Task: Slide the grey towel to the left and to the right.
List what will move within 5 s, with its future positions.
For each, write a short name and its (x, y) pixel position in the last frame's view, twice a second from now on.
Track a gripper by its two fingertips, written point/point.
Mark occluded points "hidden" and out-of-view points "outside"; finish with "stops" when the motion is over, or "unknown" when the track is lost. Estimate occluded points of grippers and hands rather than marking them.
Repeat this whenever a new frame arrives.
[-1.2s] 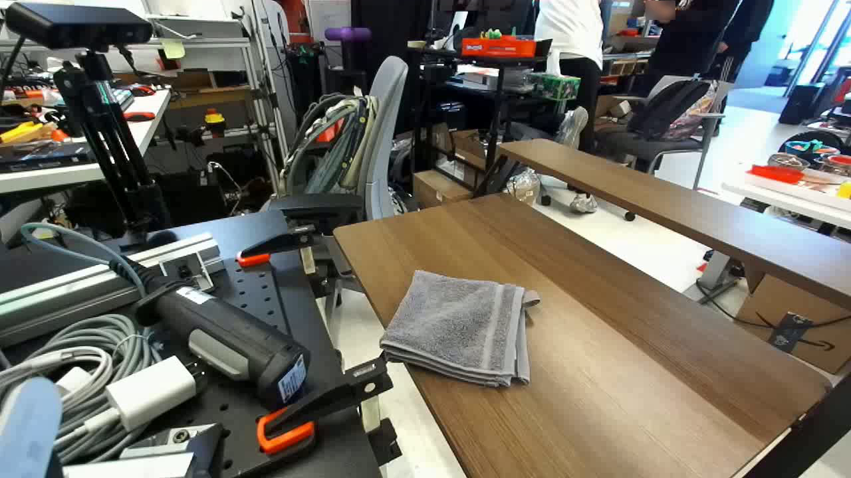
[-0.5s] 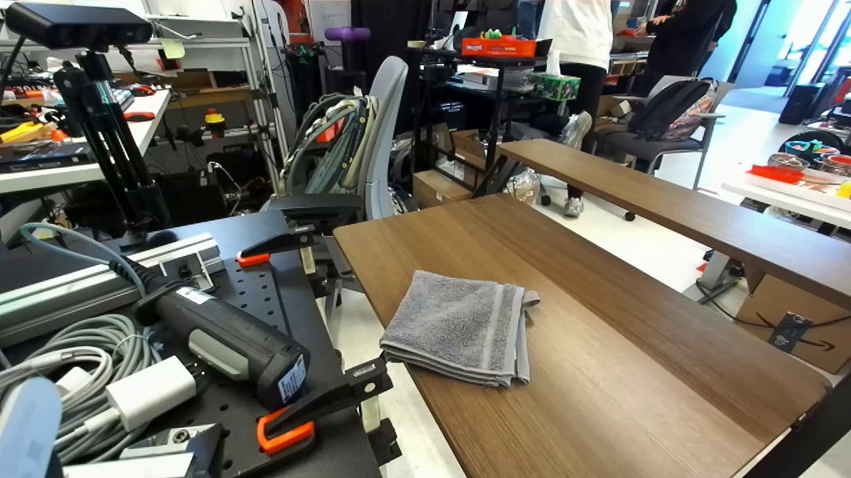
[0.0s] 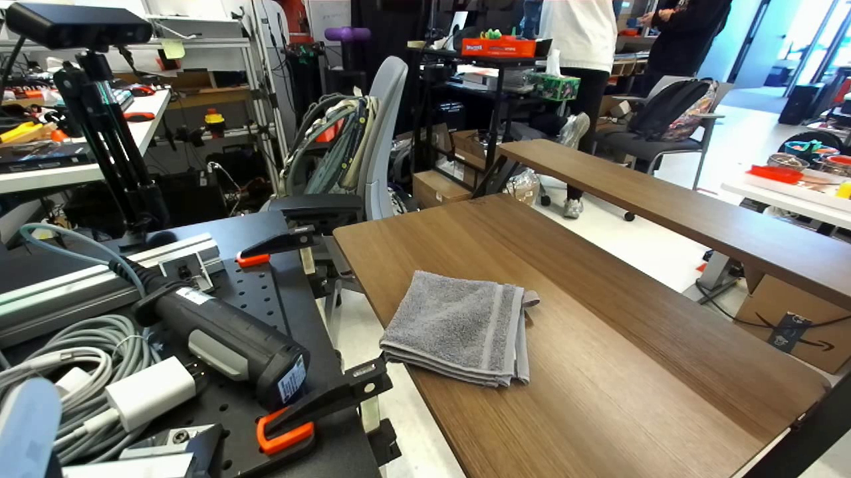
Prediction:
folded grey towel: (460, 327) (460, 327) (460, 327) (460, 325) (461, 312) (465, 287) (467, 282) (470, 276) (474, 269) (481, 261) (485, 259)
gripper: (402, 14)/outside (421, 212)/(405, 177) (464, 302)/(444, 262) (476, 353)/(453, 314) (479, 344)/(455, 311) (484, 300)/(461, 273) (496, 270)/(476, 246) (499, 273)/(481, 250) (502, 261)/(485, 239) (510, 252)/(493, 231) (521, 233)/(504, 213)

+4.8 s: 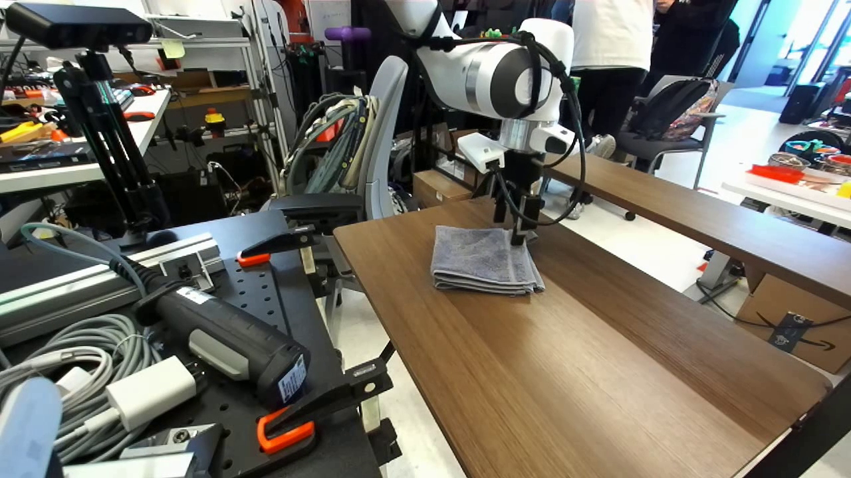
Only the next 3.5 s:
folded grey towel: (485, 259) (485, 259) (485, 259) (485, 259) (486, 259) (508, 270) (574, 308) (621, 336)
gripper: (517, 244)/(500, 223) (523, 229)/(502, 210) (517, 239)/(495, 219) (514, 247)/(491, 226) (496, 280)/(473, 258) (511, 290)/(488, 267) (574, 347)/(551, 311) (656, 386)/(637, 332)

